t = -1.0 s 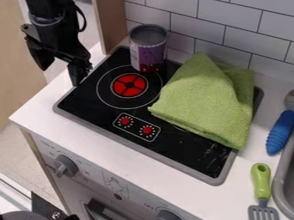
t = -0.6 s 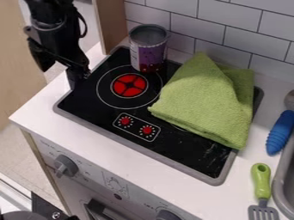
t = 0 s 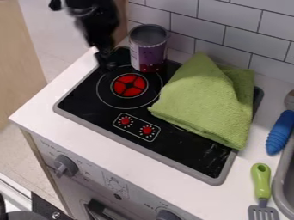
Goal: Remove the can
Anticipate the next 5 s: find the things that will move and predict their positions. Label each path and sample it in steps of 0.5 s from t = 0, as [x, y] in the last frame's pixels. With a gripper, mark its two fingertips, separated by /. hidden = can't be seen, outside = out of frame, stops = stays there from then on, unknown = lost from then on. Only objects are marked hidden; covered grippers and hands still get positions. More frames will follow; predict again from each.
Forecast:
purple can with grey lid: [148, 48] [148, 48] [148, 48] [148, 48] [147, 48] [136, 48] [124, 52] [118, 61] [109, 74] [100, 87] [97, 91]
black robot gripper: [91, 49]/[104, 71] [132, 44]/[141, 65] [156, 39]/[162, 59] [173, 35]/[178, 55] [165, 36]/[170, 55] [146, 36]/[156, 53] [125, 37]/[146, 54] [116, 42]/[140, 61] [107, 54]/[133, 73] [98, 66]/[127, 85] [98, 63]/[128, 82]

